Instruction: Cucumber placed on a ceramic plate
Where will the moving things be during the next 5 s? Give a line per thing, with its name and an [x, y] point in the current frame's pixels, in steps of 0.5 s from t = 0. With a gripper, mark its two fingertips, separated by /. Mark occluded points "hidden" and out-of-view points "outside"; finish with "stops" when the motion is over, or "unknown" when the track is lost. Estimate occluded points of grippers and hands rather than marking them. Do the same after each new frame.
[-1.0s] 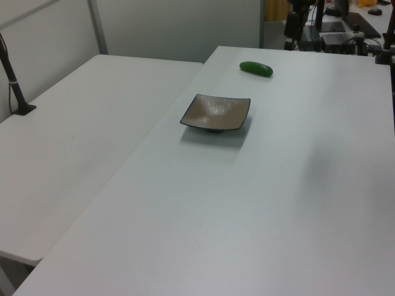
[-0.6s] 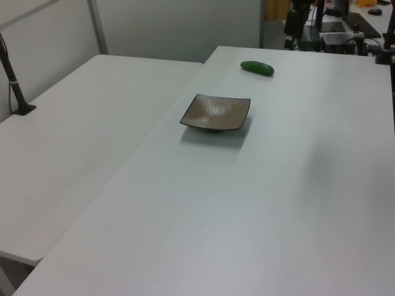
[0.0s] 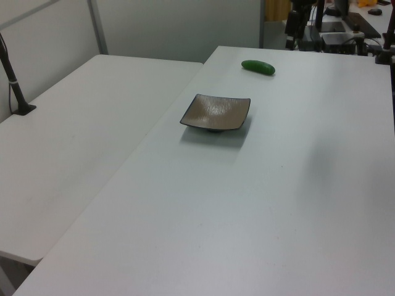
green cucumber: [259, 67] [258, 68] [258, 68] [258, 68] [258, 68] [258, 68] [258, 67] [256, 62] [247, 41] [238, 50] [222, 80]
gripper: [299, 39]/[290, 48] [290, 33]/[277, 41] [283, 27]/[268, 35] [275, 35]/[260, 42] [271, 54]/[256, 61] [272, 62]/[258, 70] [267, 67]/[260, 71] [265, 62]/[259, 66] [258, 40]/[251, 44] [249, 47]/[244, 52] [232, 78]/[226, 83]

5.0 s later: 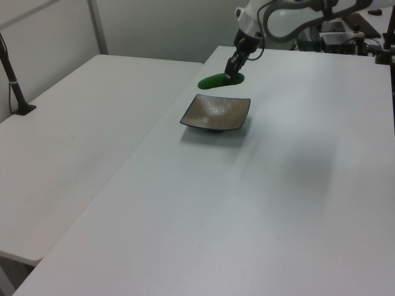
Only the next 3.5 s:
green cucumber: [221, 81] [209, 104] [210, 109] [213, 113] stops
gripper: [231, 79]/[226, 83] [220, 103]/[215, 107] [220, 108]/[214, 113] [223, 107]/[215, 115] [225, 95]/[214, 105] [269, 50]/[260, 58] [323, 32]/[317, 40] [306, 39]/[301, 47]

